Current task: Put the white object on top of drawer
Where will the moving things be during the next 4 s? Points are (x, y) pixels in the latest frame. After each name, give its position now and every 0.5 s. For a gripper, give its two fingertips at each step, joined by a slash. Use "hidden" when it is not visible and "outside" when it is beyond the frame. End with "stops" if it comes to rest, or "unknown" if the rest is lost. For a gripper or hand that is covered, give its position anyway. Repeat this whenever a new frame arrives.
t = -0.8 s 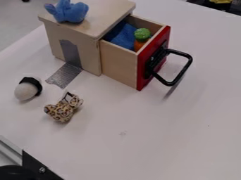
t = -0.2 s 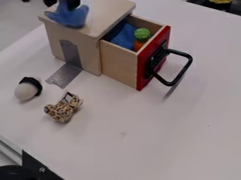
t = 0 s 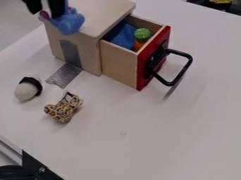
blue plush toy: (66, 21) (61, 48) (58, 64) (58, 63) (59, 63) (57, 66) (58, 64) stops
white sushi toy with black band: (28, 89) (28, 89) (32, 87) (41, 82) (46, 77) (63, 35) (72, 4) (77, 8) (80, 10)
black robot gripper: (36, 12)/(57, 17) outside outside (34, 80)/(52, 92) (39, 79)/(54, 86) (56, 35)/(72, 43) (66, 2)/(81, 8) (69, 7)/(86, 13) (70, 10)/(88, 17)

